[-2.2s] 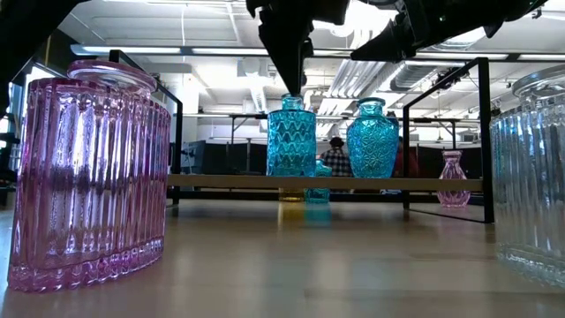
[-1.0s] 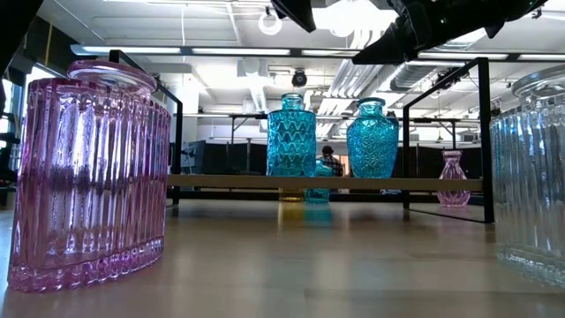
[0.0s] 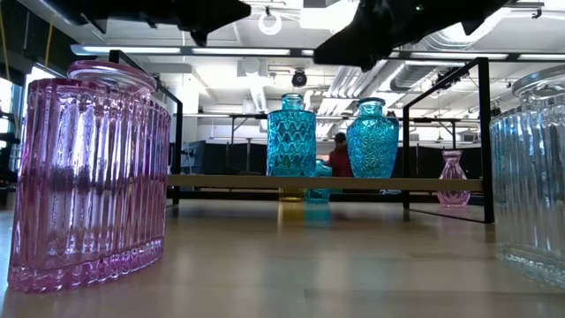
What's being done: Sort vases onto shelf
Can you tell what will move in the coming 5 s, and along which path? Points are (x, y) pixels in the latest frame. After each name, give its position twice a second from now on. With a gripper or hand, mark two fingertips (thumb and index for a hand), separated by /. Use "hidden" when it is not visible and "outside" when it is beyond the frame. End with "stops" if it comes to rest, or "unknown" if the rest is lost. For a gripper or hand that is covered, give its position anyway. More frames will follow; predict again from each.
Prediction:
blue zigzag cylindrical vase: (291, 138) (291, 138) (292, 138) (313, 137) (343, 138) (348, 139) (357, 140) (369, 140) (369, 140) (371, 140) (378, 141)
robot's left gripper: (252, 10)/(252, 10) (244, 17)/(244, 17) (244, 13)/(244, 13) (244, 10)/(244, 10) (244, 5)/(244, 5) (244, 1)/(244, 1) outside stops
robot's right gripper: (314, 55)/(314, 60) (277, 88)/(285, 99) (286, 105)/(291, 111) (303, 97)/(306, 101) (333, 113)/(335, 115) (345, 119)/(349, 122) (358, 106)/(361, 111) (357, 93)/(359, 98) (339, 71)/(339, 74) (334, 103)/(334, 103) (358, 117)/(358, 117)

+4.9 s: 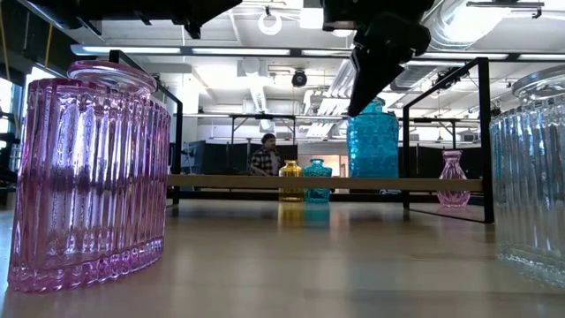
blue zigzag cylindrical vase: (373, 140) (388, 141) stops
human hand: outside outside outside outside outside outside outside (265, 67)/(279, 1) (290, 101)/(340, 5) (342, 95)/(383, 4) (363, 98)/(416, 5)
robot's left gripper: outside outside outside (271, 32)/(271, 32) (303, 100)/(303, 100) (318, 129)/(322, 128) (311, 146)/(321, 144) (314, 159)/(323, 157) (315, 160)/(323, 159) (321, 163)/(327, 162) (322, 164)/(326, 162)
robot's right gripper: (352, 115)/(352, 115) (366, 120)/(366, 120) (368, 107)/(368, 107) (387, 47)/(387, 47) (389, 43)/(389, 43) (388, 44)/(388, 44) (387, 43)/(387, 43) (385, 39)/(385, 39) stops

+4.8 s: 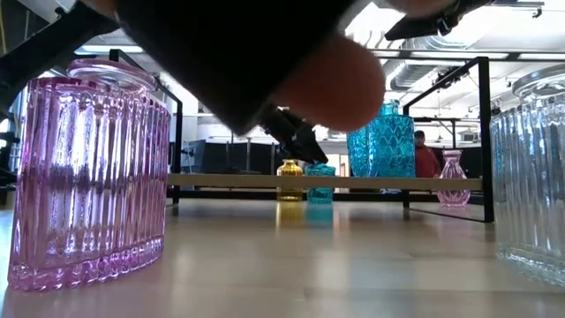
blue ornate flat-sided vase: (320, 182) (320, 182) (314, 155) (300, 137) (309, 123) (330, 124) (364, 111) (369, 131) (365, 138) (360, 138) (349, 138)
human hand: (365, 102)/(428, 9) (358, 90)/(397, 0) outside outside outside outside outside outside outside outside outside
robot's left gripper: (322, 164)/(328, 163) (321, 164)/(326, 162) (319, 139)/(323, 137) (305, 117)/(307, 114) (322, 100)/(323, 93) (335, 114)/(338, 107) (363, 85)/(369, 74) (369, 99)/(377, 90) (367, 112)/(377, 101) (363, 95)/(372, 83) (339, 78)/(341, 74)
robot's right gripper: (385, 39)/(385, 39) (385, 39)/(385, 39) (385, 39)/(385, 39) (385, 39)/(385, 39) (385, 38)/(385, 38) (385, 38)/(385, 38) (384, 37)/(384, 37) (384, 36)/(384, 36) (384, 35)/(384, 35) (382, 32)/(382, 32) (359, 65)/(359, 65)

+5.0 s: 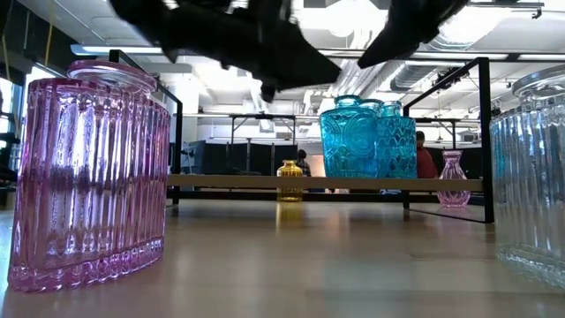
blue ornate flat-sided vase: (349, 138) (349, 138) (349, 138) (349, 138) (367, 136) (386, 137) (403, 136) (410, 136) stops
robot's left gripper: (339, 78)/(341, 74) (300, 43)/(300, 41) (293, 29)/(293, 27) stops
robot's right gripper: (359, 65)/(359, 65) (342, 79)/(343, 85) (345, 97)/(346, 103) (350, 100)/(350, 104) (367, 97)/(366, 102) (390, 98)/(389, 103) (402, 94)/(400, 99) (411, 97)/(409, 102) stops

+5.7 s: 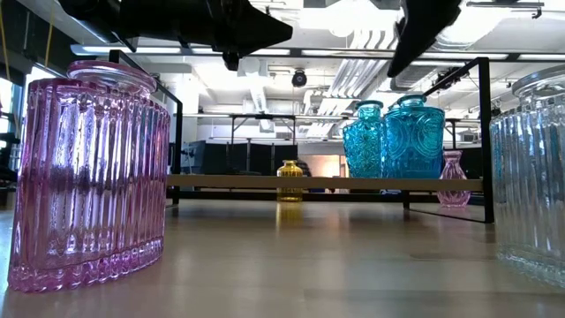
robot's left gripper: (293, 32)/(293, 31) (293, 33)/(293, 32) (293, 35)/(293, 33) (292, 39)/(292, 38) (292, 41)/(292, 40) (292, 41)/(292, 40) (292, 41)/(292, 40) (292, 41)/(292, 39) (292, 40)/(292, 38) (291, 45)/(291, 43) (278, 25)/(278, 23)
robot's right gripper: (394, 70)/(391, 77) (382, 85)/(382, 85) (367, 94)/(367, 94) (367, 101)/(368, 102) (370, 106)/(370, 109) (371, 109)/(372, 110) (372, 111)/(372, 111) (376, 112)/(377, 113) (375, 111)/(381, 114) (386, 88)/(388, 91) (403, 88)/(403, 88)

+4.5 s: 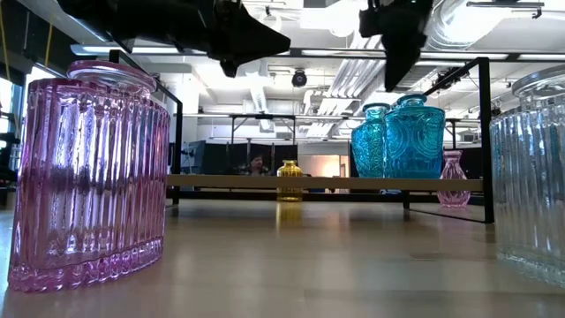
robot's left gripper: (291, 45)/(291, 43) (278, 25)/(278, 23) (272, 20)/(272, 18) (272, 22)/(271, 20) (271, 18)/(271, 16) (271, 17)/(271, 16) (271, 17)/(271, 16) (271, 17)/(271, 16) (271, 18)/(271, 17) (264, 5)/(263, 3) outside
robot's right gripper: (386, 88)/(388, 91) (403, 88)/(403, 88) (392, 113)/(392, 113) (394, 107)/(394, 107) (407, 103)/(407, 103) (399, 101)/(399, 101) (401, 110)/(401, 110) (390, 111)/(390, 111) (390, 87)/(390, 87) (388, 35)/(388, 35) outside

